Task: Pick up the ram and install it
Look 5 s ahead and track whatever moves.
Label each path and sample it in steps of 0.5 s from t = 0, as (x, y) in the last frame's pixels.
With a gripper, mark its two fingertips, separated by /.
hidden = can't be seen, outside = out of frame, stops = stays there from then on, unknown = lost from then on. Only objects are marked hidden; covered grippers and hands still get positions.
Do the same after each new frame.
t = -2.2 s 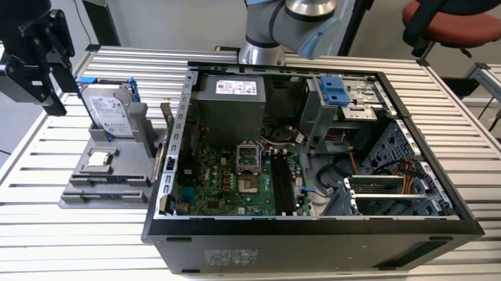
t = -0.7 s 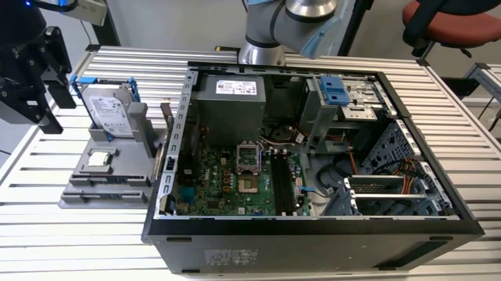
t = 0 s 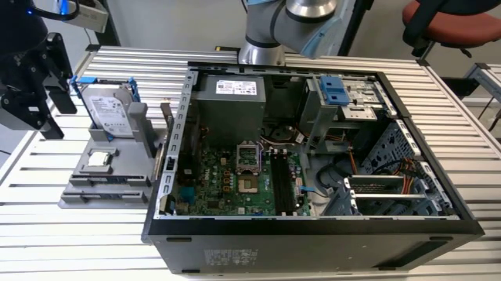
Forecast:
gripper: (71, 96)/(46, 141) (71, 100)/(46, 146) (71, 104)/(46, 150) (72, 107)/(47, 154) (72, 111)/(47, 158) (73, 114)/(48, 161) (75, 117)/(51, 164) (76, 119)/(52, 166) (77, 121)/(54, 168) (78, 123)/(55, 170) (79, 125)/(57, 171)

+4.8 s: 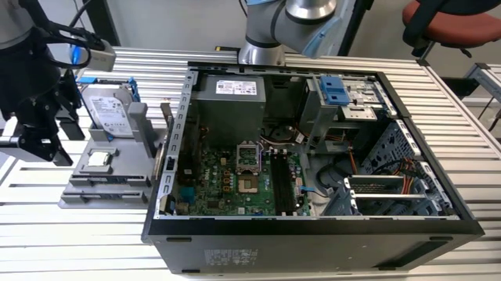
gripper: (79, 124)/(56, 171) (80, 125)/(57, 172) (81, 127)/(58, 173) (82, 130)/(61, 176) (84, 133)/(63, 179) (86, 137)/(66, 182) (88, 139)/(68, 185) (89, 142)/(70, 187) (91, 144)/(72, 190) (96, 153)/(78, 197) (97, 155)/(80, 199)

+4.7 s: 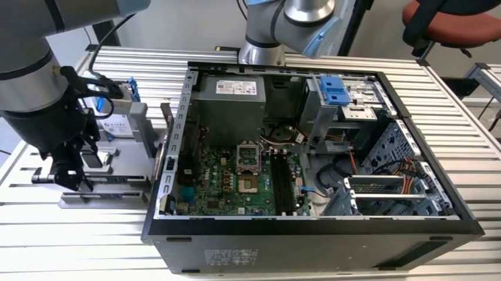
gripper: (97, 154)/(79, 198) (97, 155)/(80, 199) (99, 157)/(82, 200) (100, 157)/(84, 200) (102, 158)/(87, 201) (105, 160)/(90, 202) (105, 162)/(91, 204) (107, 164)/(92, 206) stops

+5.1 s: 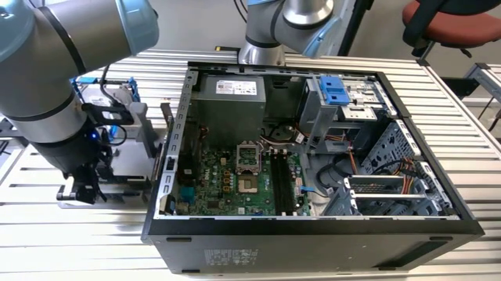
gripper: (109, 167)/(94, 209) (109, 169)/(95, 211) (109, 173)/(94, 215) (109, 174)/(95, 216) (109, 174)/(95, 217) (109, 174)/(95, 216) (109, 173)/(95, 216) (105, 197)/(105, 197) stops

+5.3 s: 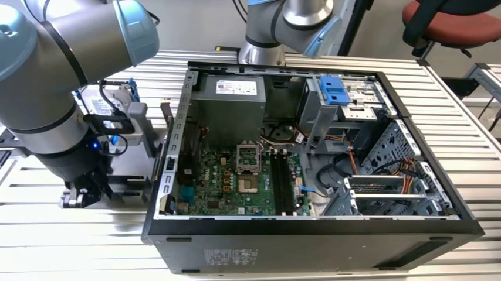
RAM stick: (103, 196) (102, 194) (101, 193) (100, 191) (99, 189) (98, 188) (97, 186) (96, 184) (95, 183) (93, 181) (92, 180)
gripper: (105, 197)/(105, 197) (104, 195)/(104, 195) (103, 194)/(103, 194) (102, 192)/(102, 192) (100, 190)/(100, 190) (99, 187)/(99, 187) (98, 186)/(98, 186) (97, 184)/(97, 184) (96, 183)/(96, 183) (95, 181)/(95, 181) (93, 179)/(93, 179)

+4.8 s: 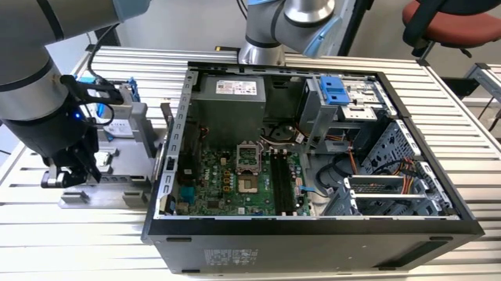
RAM stick: (92, 180) (91, 178) (89, 176) (88, 173) (87, 172) (86, 170) (84, 167) (82, 164) (80, 161) (78, 158) (77, 155)
gripper: (94, 180)/(94, 180) (92, 178)/(92, 178) (91, 175)/(91, 175) (89, 173)/(89, 173) (88, 172)/(88, 172) (87, 170)/(87, 170) (85, 167)/(85, 167) (83, 165)/(83, 165) (82, 162)/(82, 162) (80, 159)/(80, 159) (77, 156)/(77, 156)

